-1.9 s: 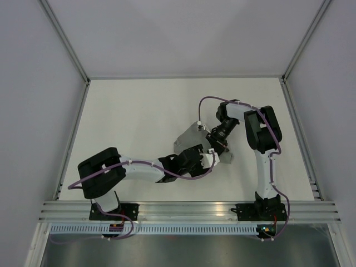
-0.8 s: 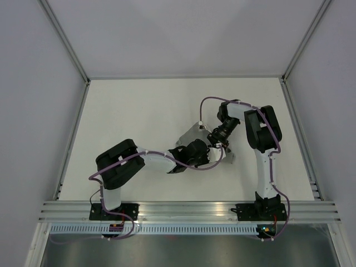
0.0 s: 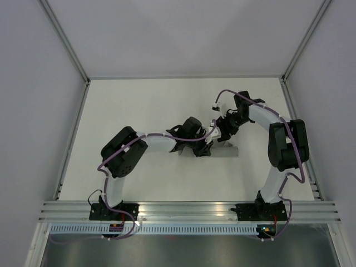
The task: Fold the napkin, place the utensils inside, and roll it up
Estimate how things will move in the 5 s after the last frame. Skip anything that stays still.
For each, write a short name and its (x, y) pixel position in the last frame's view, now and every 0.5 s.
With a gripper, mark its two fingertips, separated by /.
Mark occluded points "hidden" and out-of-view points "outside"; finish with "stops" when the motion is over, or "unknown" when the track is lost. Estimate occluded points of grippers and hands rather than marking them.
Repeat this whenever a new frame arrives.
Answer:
robot's left gripper: (209, 153)/(210, 155) (209, 152)/(210, 154) (209, 152)/(210, 153) (209, 154)/(210, 154) (206, 152)/(209, 155) (187, 125)/(193, 130) (186, 138)/(194, 146) (204, 146)/(209, 157) (207, 147)/(211, 159) (211, 152)/(211, 156) (211, 153)/(212, 157)
robot's right gripper: (218, 140)/(222, 135) (226, 142)/(230, 135) (219, 163)/(221, 151) (216, 159)/(217, 148) (216, 155)/(216, 153) (218, 155)/(218, 153) (217, 153)/(217, 152) (217, 154)/(217, 153) (217, 156)/(217, 155) stops

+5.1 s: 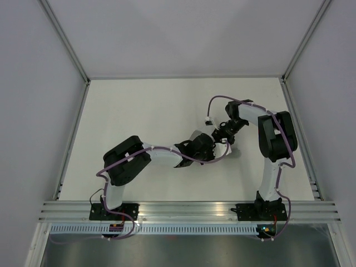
grey cloth napkin: (208, 147) (210, 149) (210, 151) (211, 153) (211, 155) (211, 155) (211, 155) (210, 153) stops
robot's left gripper: (212, 154)/(213, 157) (212, 154)/(213, 157) (211, 154)/(212, 156) (213, 159)/(213, 161) (212, 161)/(213, 163) (210, 157)/(213, 162) (194, 137)/(200, 141) (184, 137)/(192, 144) (200, 148)/(206, 160) (210, 149)/(213, 161) (212, 154)/(213, 157)
robot's right gripper: (218, 155)/(220, 151) (225, 140)/(229, 135) (232, 144)/(238, 135) (220, 164)/(224, 151) (218, 165)/(219, 156) (219, 164)/(220, 160) (219, 164)/(219, 161) (220, 159)/(221, 156) stops

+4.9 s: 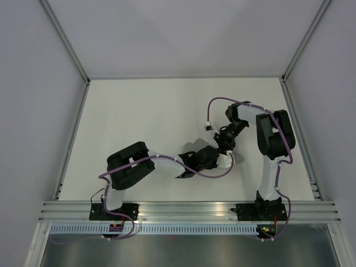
grey cloth napkin: (211, 152) (213, 152) (215, 153) (215, 153) (214, 153) (213, 156) (212, 157) (212, 156) (211, 152) (210, 144) (208, 143)
robot's left gripper: (212, 153)/(213, 158) (213, 154)/(214, 158) (213, 155)/(214, 158) (213, 154)/(213, 157) (213, 155)/(214, 157) (213, 159)/(213, 160) (212, 160)/(213, 162) (209, 148)/(211, 151) (189, 118)/(195, 120) (172, 129)/(181, 130) (184, 137)/(193, 136)
robot's right gripper: (220, 158)/(220, 157) (220, 160)/(221, 156) (225, 148)/(229, 141) (238, 138)/(246, 131) (229, 159)/(234, 145) (219, 166)/(221, 151) (216, 163)/(217, 153) (216, 161)/(216, 156) (213, 156)/(214, 152) (209, 150)/(211, 146) (204, 147)/(206, 145)

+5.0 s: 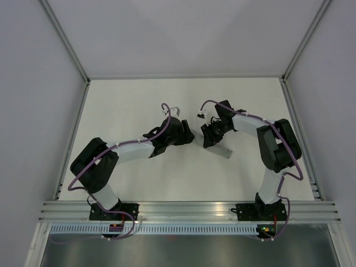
grey cloth napkin: (208, 143) (204, 143) (198, 142) (195, 140) (191, 135) (192, 133) (192, 130) stops
robot's left gripper: (184, 137)/(193, 136) (182, 137)/(192, 134) (180, 134)/(190, 130) (179, 131)/(188, 128) (179, 124)/(187, 123) (183, 120)/(191, 121) (185, 117)/(194, 119) (186, 116)/(196, 119) (186, 111)/(196, 113) (180, 100)/(191, 102) (165, 104)/(177, 106)
robot's right gripper: (204, 147)/(207, 145) (198, 146)/(201, 144) (192, 144)/(194, 144) (188, 142)/(193, 143) (191, 139)/(197, 140) (194, 138)/(200, 139) (196, 136)/(202, 137) (198, 135)/(203, 136) (199, 135)/(205, 136) (201, 134)/(206, 135) (216, 121)/(222, 121)

